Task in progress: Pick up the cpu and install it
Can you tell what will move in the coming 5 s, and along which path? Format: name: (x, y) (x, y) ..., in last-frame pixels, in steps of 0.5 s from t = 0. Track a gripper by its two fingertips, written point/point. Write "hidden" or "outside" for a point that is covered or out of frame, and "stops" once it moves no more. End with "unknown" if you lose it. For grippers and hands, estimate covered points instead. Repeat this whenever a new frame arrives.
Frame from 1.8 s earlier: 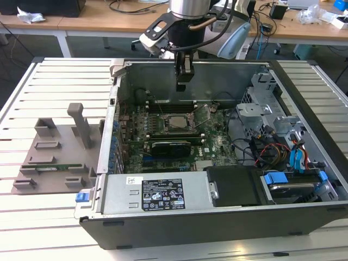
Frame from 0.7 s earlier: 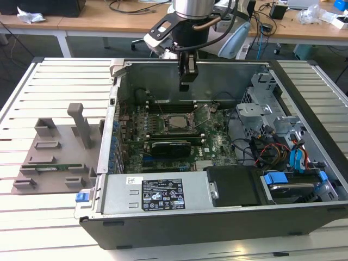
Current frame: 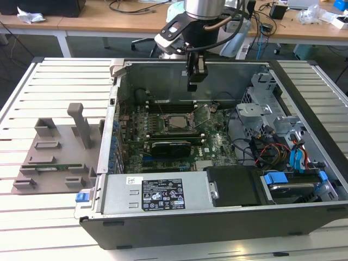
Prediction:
gripper: (191, 91)/(191, 91) (209, 91)/(209, 91) (215, 91)/(215, 91) (221, 92)/(221, 91) (227, 92)/(227, 91) (232, 91)/(232, 91) (237, 91)/(237, 91) (241, 91)/(240, 91) (244, 91)/(244, 91) (248, 92)/(247, 91) (250, 92)/(250, 92)

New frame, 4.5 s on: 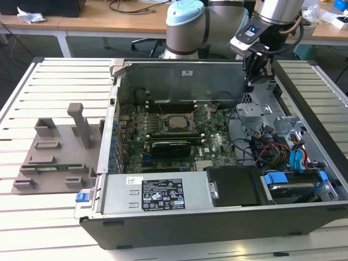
gripper: (248, 92)/(247, 91) (250, 92)/(250, 92) (251, 94)/(251, 94) (248, 95)/(248, 95) (234, 99)/(234, 99) (226, 103)/(226, 103) (221, 106)/(221, 106) (218, 111)/(218, 111) (215, 114)/(215, 113) (212, 114)/(212, 114) (211, 114)/(211, 114)

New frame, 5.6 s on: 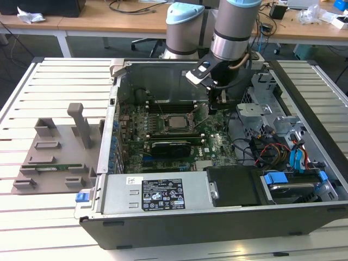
metal CPU socket retention bracket: (200, 115) (199, 115) (198, 115) (197, 114) (196, 114) (195, 114) (194, 114) (193, 113) (192, 113) (184, 116) (179, 120)
gripper: (211, 114)/(211, 114) (209, 114)/(209, 114) (207, 114)/(207, 114) (205, 114)/(205, 114) (203, 114)/(203, 114) (201, 114)/(201, 114) (200, 114)/(200, 114) (198, 114)/(198, 114) (197, 114)/(197, 114) (195, 114)/(195, 114) (194, 114)/(194, 114)

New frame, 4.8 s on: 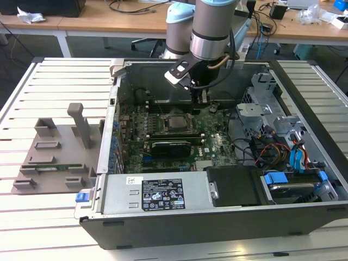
gripper: (194, 114)/(194, 114) (193, 114)/(193, 114) (192, 114)/(192, 114) (190, 114)/(190, 114) (189, 114)/(189, 114) (187, 114)/(187, 114) (185, 115)/(185, 115) (181, 115)/(181, 115) (178, 116)/(178, 116) (176, 116)/(176, 116) (175, 116)/(175, 116)

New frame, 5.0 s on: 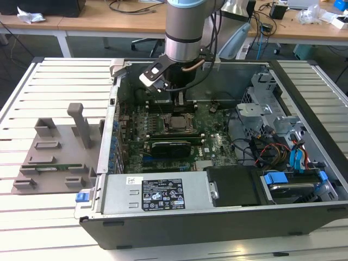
gripper: (175, 116)/(175, 116) (174, 117)/(174, 116) (172, 118)/(172, 118) (171, 119)/(171, 119) (170, 120)/(170, 120) (170, 122)/(170, 121) (169, 123)/(169, 122) (170, 123)/(170, 122) (173, 121)/(172, 121) (173, 117)/(173, 117) (173, 115)/(173, 115)

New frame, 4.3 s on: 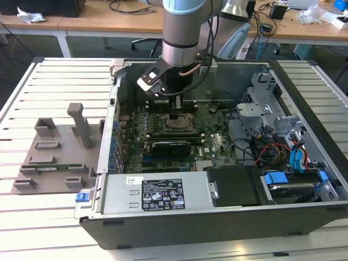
gripper: (173, 119)/(173, 118) (173, 116)/(173, 116) (173, 113)/(173, 113) (173, 111)/(173, 111) (174, 109)/(174, 109) (174, 105)/(174, 105) (174, 102)/(174, 102) (175, 99)/(175, 99) (175, 96)/(175, 96) stops

